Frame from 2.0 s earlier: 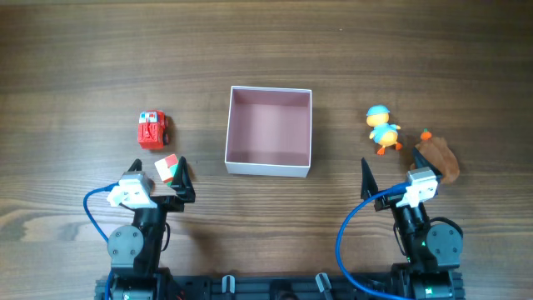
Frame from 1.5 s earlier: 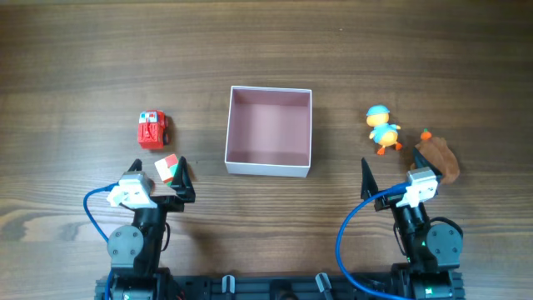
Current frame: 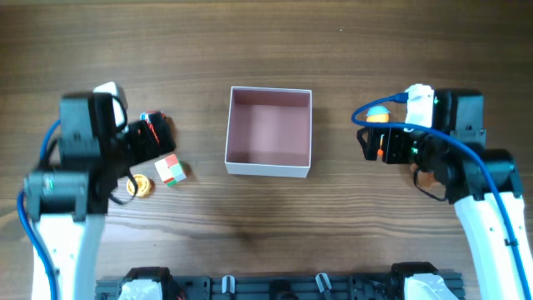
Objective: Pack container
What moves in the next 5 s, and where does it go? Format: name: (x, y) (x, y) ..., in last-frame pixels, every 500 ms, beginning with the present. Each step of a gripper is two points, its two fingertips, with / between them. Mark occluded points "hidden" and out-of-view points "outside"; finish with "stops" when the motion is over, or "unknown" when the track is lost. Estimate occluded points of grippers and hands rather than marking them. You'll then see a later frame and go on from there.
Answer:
red toy truck: (152, 130) (152, 130) (150, 133) (171, 105) (217, 77) (247, 115) (242, 114) stops
small multicolored puzzle cube: (170, 169) (170, 169) (170, 169) (170, 169) (170, 169) (170, 169) (170, 169) (170, 169) (172, 158) (175, 148) (177, 137)
robot's left gripper: (121, 142)/(167, 127) (106, 132)/(150, 125) (134, 135)/(160, 134) (147, 134)/(160, 133) (234, 97)/(251, 102) (242, 113)/(256, 118) (231, 109)/(258, 116) (140, 138)/(182, 112) (153, 173)/(189, 154) (165, 173)/(187, 163) (167, 143)/(185, 136)
robot's right gripper: (360, 135)/(402, 134) (366, 146)/(410, 146) stops

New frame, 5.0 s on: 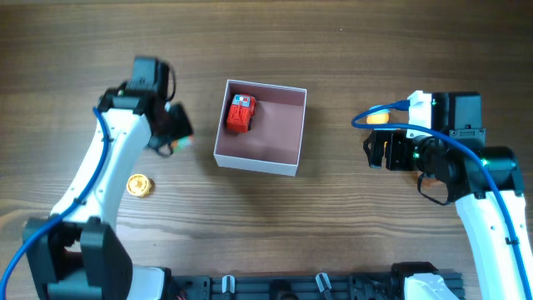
small multicolored puzzle cube: (177, 137) hidden (270, 116) hidden hidden hidden (264, 112) stops
robot's left gripper: (167, 143)/(185, 136) (256, 116)/(274, 120) (259, 103)/(281, 110) (293, 105)/(293, 105) (287, 119)/(287, 119) (277, 119)/(280, 120) (188, 106)/(235, 103) (120, 184)/(148, 152) (129, 204)/(153, 173) (132, 196)/(145, 181) (137, 188)/(148, 176)

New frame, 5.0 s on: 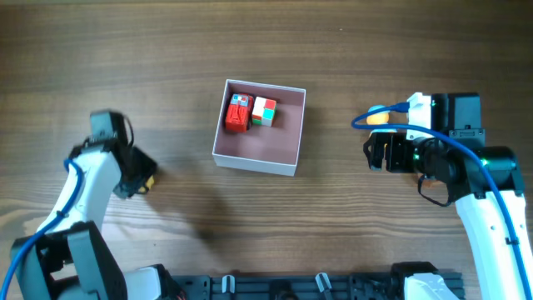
round golden toy: (143, 180) hidden hidden hidden (291, 112) (291, 112) (291, 112) (291, 112) (291, 112) (291, 112) hidden
toy duck with blue cap: (382, 129) (382, 129) (382, 129) (382, 129) (382, 129) (382, 129) (382, 129) (351, 114) (320, 99) (289, 84) (269, 96)
robot's left gripper: (137, 188)/(148, 176) (258, 95)/(276, 100) (278, 93)/(294, 100) (273, 97)/(295, 105) (265, 104)/(288, 113) (125, 126)/(153, 114) (127, 141)/(167, 122) stops
robot's right gripper: (366, 148)/(410, 148) (366, 148)/(410, 148) (366, 148)/(410, 148) (366, 148)/(410, 148) (366, 148)/(410, 148) (371, 144)/(413, 146) (371, 119)/(412, 119) (366, 137)/(395, 137) (383, 132)/(384, 132) (285, 92)/(286, 93) (264, 105)/(265, 106)

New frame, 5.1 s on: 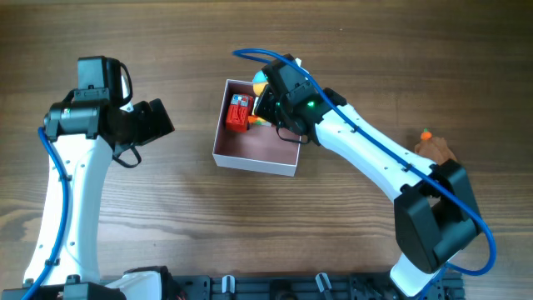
toy duck with blue cap: (266, 97) (277, 107) (280, 114) (278, 123) (277, 131) (277, 131) (277, 131) (277, 131) (277, 131) hidden hidden
brown plush animal: (436, 160) (436, 160) (436, 160) (436, 160) (436, 160) (436, 160) (436, 160) (436, 160) (432, 162) (372, 156) (308, 149)
robot's right gripper: (264, 107)/(265, 107) (276, 112)/(282, 117) (271, 108)/(288, 121) (268, 110)/(291, 127) (272, 109)/(301, 121) (422, 109)/(469, 131) (428, 155)/(472, 166) (416, 158)/(453, 167) (425, 162)/(439, 166) (372, 117)/(387, 117) (235, 121)/(245, 107)

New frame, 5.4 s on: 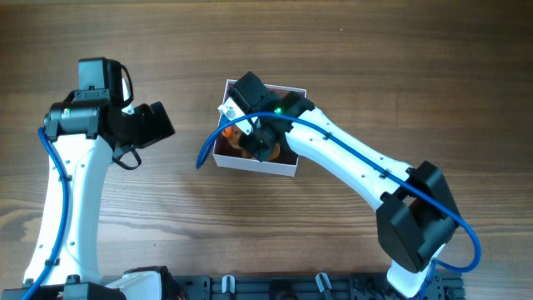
brown plush animal: (252, 142) (259, 145) stops
robot's left gripper: (129, 145)/(168, 127) (130, 145)/(168, 128) (130, 145)/(168, 127) (130, 145)/(168, 127) (130, 146)/(168, 128) (129, 146)/(169, 128) (148, 100)/(192, 98) (163, 100)/(206, 113) (144, 126)/(193, 138) (132, 153)/(183, 160) (132, 153)/(183, 160)
robot's right gripper: (250, 146)/(259, 134) (252, 156)/(274, 123) (248, 150)/(269, 117) (253, 138)/(254, 138) (253, 155)/(253, 154) (245, 127)/(254, 119) (353, 54)/(402, 60) (382, 60)/(430, 73) (393, 120)/(439, 133) (382, 155)/(425, 166) (378, 157)/(421, 168)

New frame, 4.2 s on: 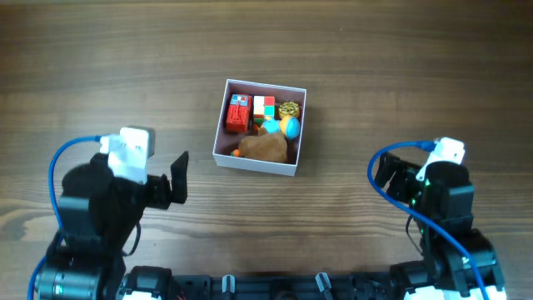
robot's left gripper: (135, 146)/(186, 155) (132, 153)/(183, 160) (132, 153)/(183, 160) (132, 153)/(183, 160) (132, 153)/(183, 160) (132, 153)/(183, 160) (132, 153)/(183, 160) (138, 189)/(187, 198) (145, 149)/(193, 158) (147, 159)/(190, 161) (148, 159)/(190, 161)
robot's right gripper: (383, 156)/(426, 168) (382, 155)/(424, 166) (381, 161)/(423, 172) (379, 161)/(423, 162) (363, 159)/(409, 149) stops

